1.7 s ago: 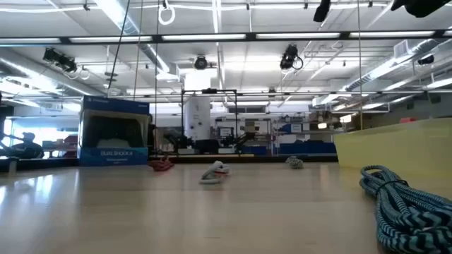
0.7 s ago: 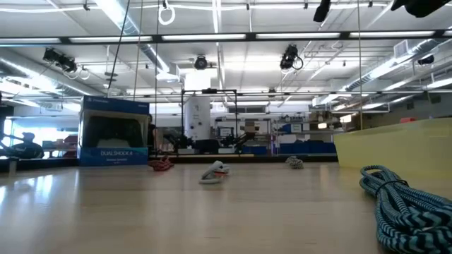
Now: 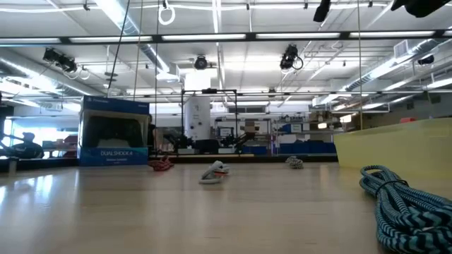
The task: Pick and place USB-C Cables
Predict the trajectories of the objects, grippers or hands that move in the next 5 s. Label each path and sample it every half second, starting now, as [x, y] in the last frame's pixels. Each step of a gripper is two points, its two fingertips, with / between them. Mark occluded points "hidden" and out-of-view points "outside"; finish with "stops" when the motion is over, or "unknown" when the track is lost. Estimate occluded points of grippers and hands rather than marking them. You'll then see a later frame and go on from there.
red coiled cable: [161, 164] [161, 164] [161, 164] [161, 164] [161, 164] [161, 164] [161, 164] [170, 164] [205, 97] hidden hidden
robot's left gripper: outside outside [144, 13]/[145, 12] [139, 74]/[141, 73] [144, 121]/[163, 121] [153, 150]/[181, 149] [156, 169]/[184, 170] [169, 169]/[177, 168] [212, 113]/[213, 112] [241, 15]/[242, 13] outside
robot's right gripper: outside outside outside [272, 54]/[274, 66] [281, 38]/[282, 61] [302, 35]/[301, 61] [299, 37]/[300, 62] [302, 33]/[302, 59] [319, 21]/[314, 48] outside/[274, 10] outside

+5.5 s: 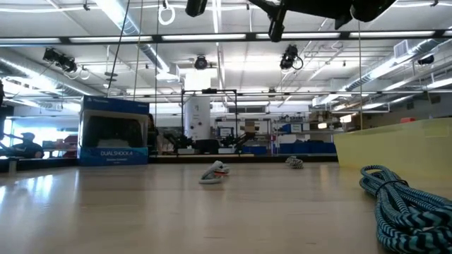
red coiled cable: hidden [267, 10] [331, 45] hidden hidden hidden hidden hidden hidden hidden hidden
white coiled cable: [214, 173] [214, 173] [214, 173] [214, 173] [214, 173] [214, 173] [214, 173] [214, 173] [214, 173] [214, 173] [211, 159]
robot's left gripper: outside outside outside outside outside outside [197, 15]/[205, 5] [196, 78]/[211, 70] [210, 129]/[243, 117] [198, 174]/[235, 167] [212, 172]/[222, 170]
robot's right gripper: outside outside [299, 54]/[299, 56] [387, 91]/[388, 92] [424, 109]/[427, 109] [421, 114]/[429, 115] [383, 98]/[399, 107] [300, 36]/[306, 56] outside/[295, 22] outside/[304, 7] outside/[307, 5]

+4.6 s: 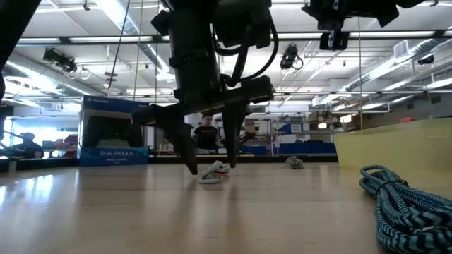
white coiled cable: [214, 173] [210, 155] [206, 137] [222, 88] [250, 19] [257, 9] [258, 6] [266, 16] [364, 77] hidden hidden
robot's left gripper: [198, 175]/[234, 169] [214, 171]/[219, 171] [218, 152]/[219, 152] [230, 65]/[230, 65] [247, 20]/[247, 20] [253, 10]/[253, 10] [254, 9]/[254, 9] [238, 19]/[245, 9] [212, 7]/outside [212, 8]/outside [163, 23]/[183, 4]
robot's right gripper: outside/[304, 7] outside/[307, 5] outside/[307, 5] outside/[307, 8] outside/[281, 10] outside/[265, 13] outside/[256, 19] [264, 5]/[264, 7] [341, 72]/[342, 74] [388, 98]/[391, 100] [386, 80]/[405, 98]

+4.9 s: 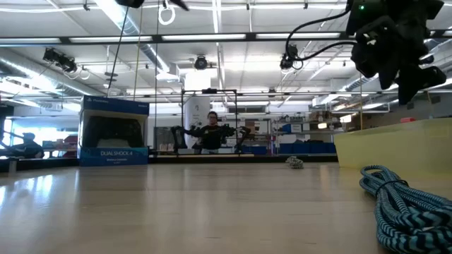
robot's left gripper: [188, 14]/outside [61, 21]/[91, 11] [39, 41]/[85, 33] [46, 80]/[91, 82] outside/[26, 119] outside outside outside outside outside outside
robot's right gripper: [385, 87]/[403, 102] [358, 54]/[374, 78] outside/[343, 10] outside outside outside outside outside outside outside outside

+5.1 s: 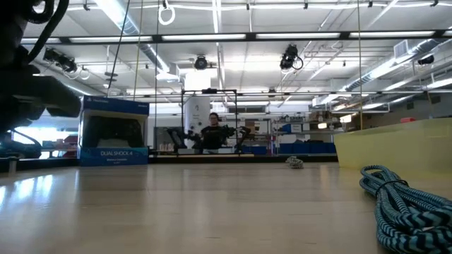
green coiled cable: hidden [71, 178] [220, 45] hidden hidden hidden hidden hidden hidden hidden hidden
robot's left gripper: outside [97, 181]/[102, 178] [230, 57]/[231, 54] outside outside outside outside outside outside outside outside
robot's right gripper: outside outside outside outside outside outside outside outside outside [337, 43]/[338, 46] [381, 66]/[383, 69]

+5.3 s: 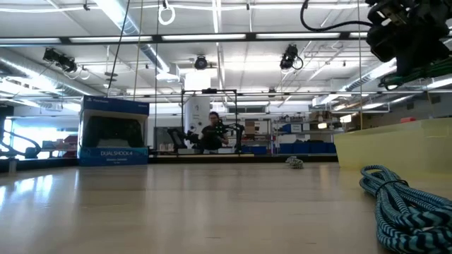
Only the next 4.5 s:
green coiled cable: [420, 75] [427, 90] [432, 102] hidden hidden hidden hidden hidden hidden hidden
robot's left gripper: outside outside outside outside outside outside outside [312, 7]/outside outside [391, 44]/[421, 21]
robot's right gripper: [403, 76]/[406, 78] [419, 84]/[421, 86] [420, 101]/[431, 104] [398, 97]/[416, 104] [350, 51]/[357, 69] outside outside outside outside outside

